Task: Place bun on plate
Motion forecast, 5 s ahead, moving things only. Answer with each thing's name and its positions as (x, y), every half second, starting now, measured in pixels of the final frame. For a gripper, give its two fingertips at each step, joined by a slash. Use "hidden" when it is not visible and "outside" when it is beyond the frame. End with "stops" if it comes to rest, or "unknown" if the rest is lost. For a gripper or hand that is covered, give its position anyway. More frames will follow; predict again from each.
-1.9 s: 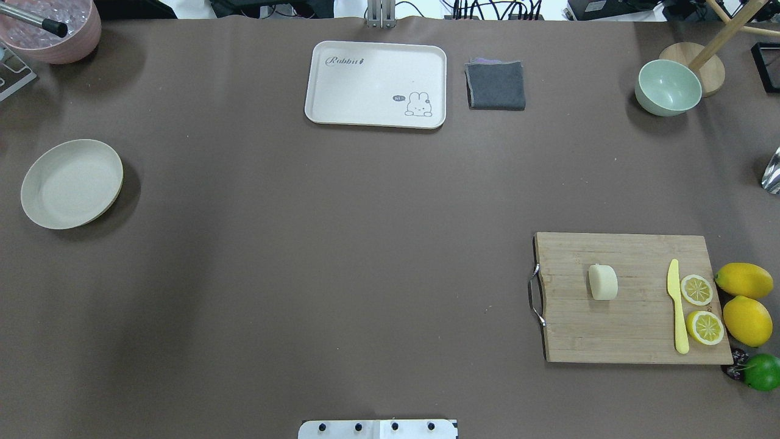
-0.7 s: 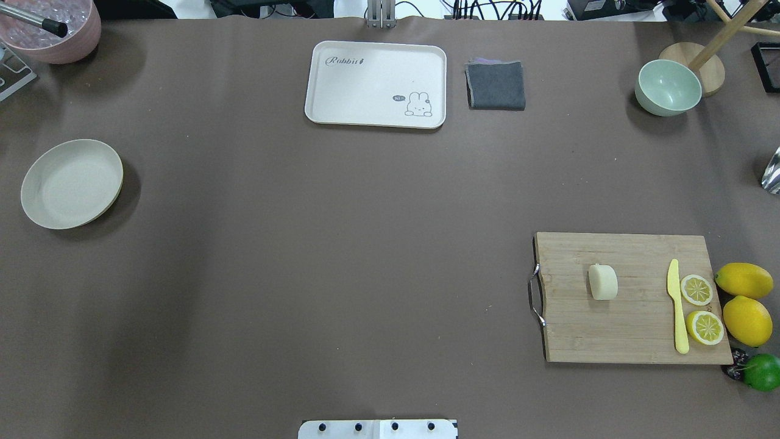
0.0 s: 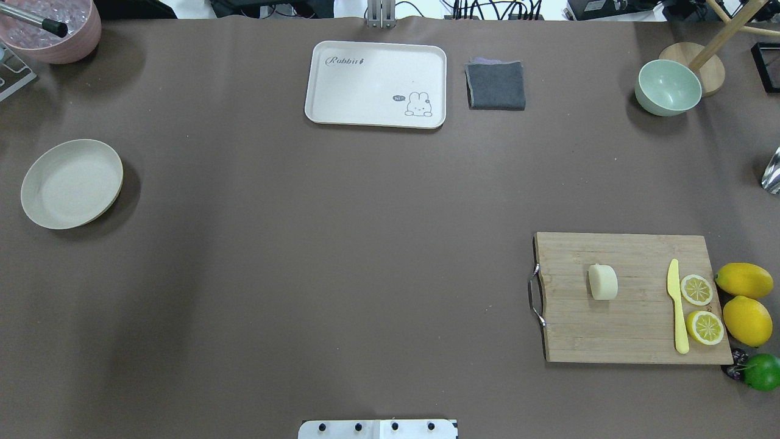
round cream plate: (72, 184) (72, 184) (72, 184) (72, 184) (72, 184) (72, 184) (72, 184) (72, 184) (74, 186) (77, 178) (90, 158)
robot's left gripper: outside outside outside outside outside outside outside/(7, 163) (2, 173)/(39, 175) (21, 185)/(48, 187) (34, 187)/(37, 187) (34, 145)/(36, 145)

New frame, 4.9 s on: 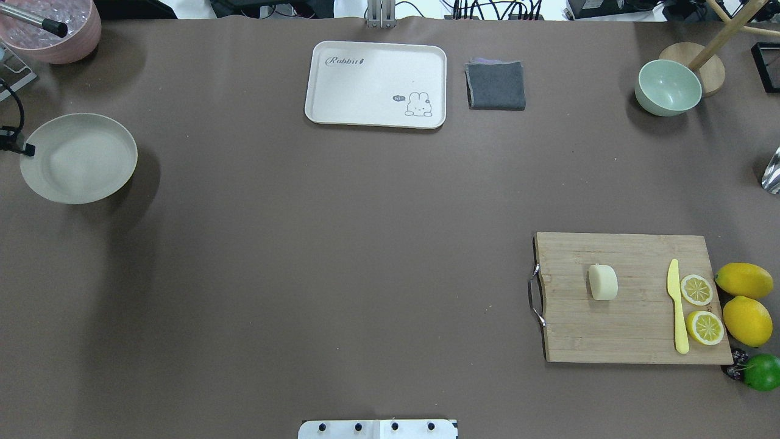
round cream plate: (79, 159) (177, 157) (274, 155) (346, 191) (386, 225) (381, 232) stops
pale steamed bun: (603, 282) (603, 282) (603, 282) (603, 282) (603, 282) (603, 282) (603, 282) (603, 282) (603, 282) (594, 281) (565, 266)
robot's left gripper: (32, 150)/(34, 151) (87, 119)/(89, 119) (217, 158)/(219, 157) (313, 206)/(314, 205) (339, 241)/(341, 240) (335, 246)/(337, 245) (322, 252)/(338, 245) (307, 256)/(345, 238) (306, 253)/(345, 236) (281, 234)/(320, 219) (218, 181)/(260, 178)
robot's right gripper: outside outside outside outside (682, 166)/(729, 163) (622, 197)/(668, 197) (595, 222)/(642, 220) (575, 254)/(622, 252) (577, 272)/(623, 270) (584, 275)/(606, 274) (560, 258)/(566, 257)

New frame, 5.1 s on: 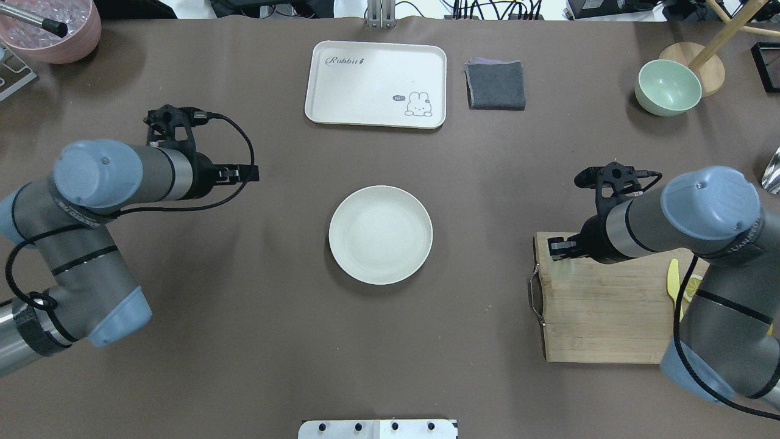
pale steamed bun: (561, 263) (461, 239) (404, 229) (394, 236) (383, 243) (376, 248) stops
robot's left gripper: (205, 171)/(248, 170) (148, 158)/(192, 158) (116, 162)/(161, 161) (86, 157)/(131, 158) (54, 152)/(99, 154) (44, 154)/(90, 155) (0, 151)/(47, 156) outside outside outside outside
robot's right gripper: (549, 252)/(555, 252) (451, 229)/(456, 229) (401, 220)/(406, 220) (384, 233)/(389, 232) (380, 237)/(386, 237) (358, 235)/(400, 232) (379, 202)/(429, 202) (537, 162)/(592, 157) (726, 152)/outside outside outside

